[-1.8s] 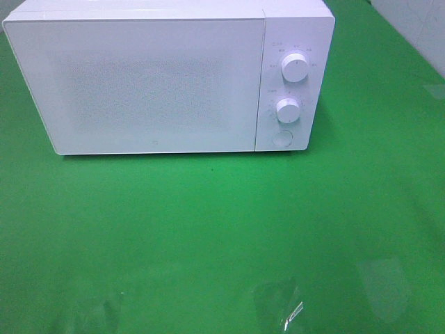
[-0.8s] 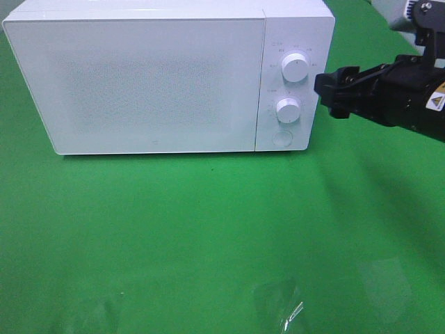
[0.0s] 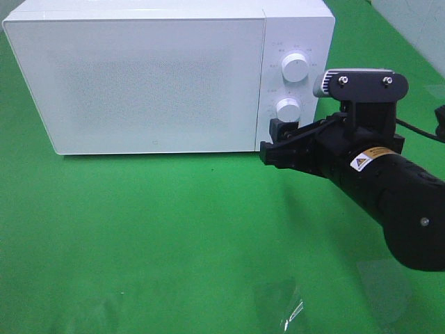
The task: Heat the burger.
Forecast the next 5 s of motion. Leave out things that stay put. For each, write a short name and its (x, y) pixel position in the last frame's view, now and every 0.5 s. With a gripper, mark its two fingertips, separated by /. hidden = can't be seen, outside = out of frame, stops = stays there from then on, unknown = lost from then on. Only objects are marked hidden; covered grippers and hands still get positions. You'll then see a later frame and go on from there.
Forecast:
black robot gripper: (277, 125)/(285, 125) (292, 122)/(298, 125) (293, 123)/(296, 129) (298, 134)/(299, 140) (294, 139)/(295, 144) (290, 139)/(291, 144) (284, 136)/(285, 141) (280, 134)/(281, 139) stops

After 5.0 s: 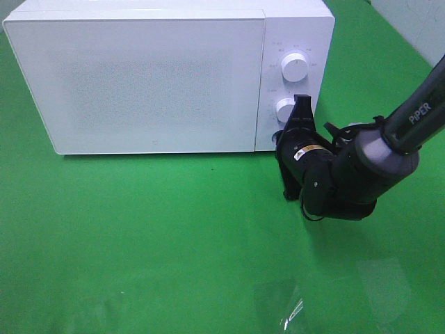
white microwave door: (143, 86) (132, 115) (93, 145) (79, 154) stops
black robot gripper: (279, 135)/(280, 140) (278, 135)/(279, 140) (278, 135)/(279, 139) (277, 134)/(278, 139) (276, 141)/(278, 145) (274, 148)/(278, 151) (273, 141)/(278, 141) (276, 135)/(279, 137) (274, 134)/(277, 139) (272, 146)/(278, 141) (265, 157)/(274, 140)

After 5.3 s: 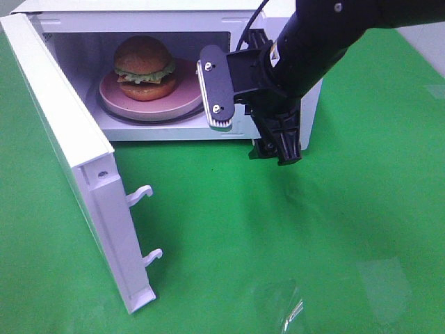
black robot gripper: (250, 155)/(259, 136) (216, 143)/(222, 124) (184, 136)/(189, 117) (179, 139)/(184, 118) (174, 141)/(178, 119) (176, 140)/(180, 118) (177, 140)/(181, 117) (170, 137)/(174, 115) (166, 133)/(170, 113) (163, 128)/(167, 111) (163, 120)/(164, 112)

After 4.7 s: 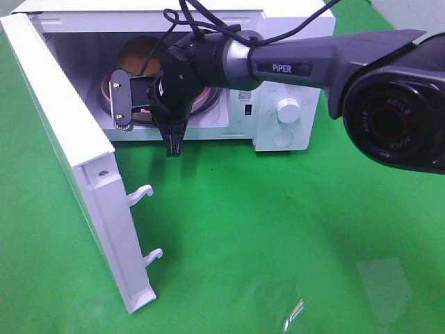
pink plate: (156, 88) (162, 90) (165, 95) (168, 108) (177, 120) (188, 131) (218, 144) (245, 150) (275, 161) (317, 164) (380, 165)
burger with lettuce and cheese: (147, 68) (154, 71) (155, 76) (157, 89) (162, 99) (169, 109) (198, 119) (224, 122) (255, 130) (295, 127) (362, 123)
black robot gripper: (161, 119)/(163, 111) (164, 120)/(165, 113) (169, 126)/(170, 119) (182, 139)/(183, 132) (199, 154)/(199, 146) (217, 168)/(216, 161) (250, 186)/(249, 178) (270, 203)/(266, 194) (306, 224)/(299, 211) (352, 235)/(343, 218) (408, 238)/(402, 220)

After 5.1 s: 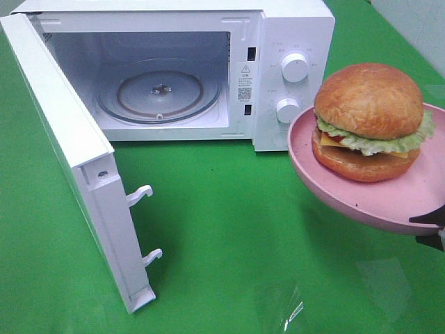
pink plate: (389, 166) (444, 159) (444, 154) hidden hidden hidden hidden (444, 237) (444, 239) stops
burger with lettuce and cheese: (371, 122) (441, 119) (444, 118) hidden hidden hidden hidden hidden hidden hidden hidden
black robot gripper: (416, 239)/(410, 220) outside outside outside outside outside (444, 224)/(444, 216) (443, 234)/(443, 225) (435, 245)/(438, 236) (410, 244)/(432, 231) (386, 220)/(423, 203)

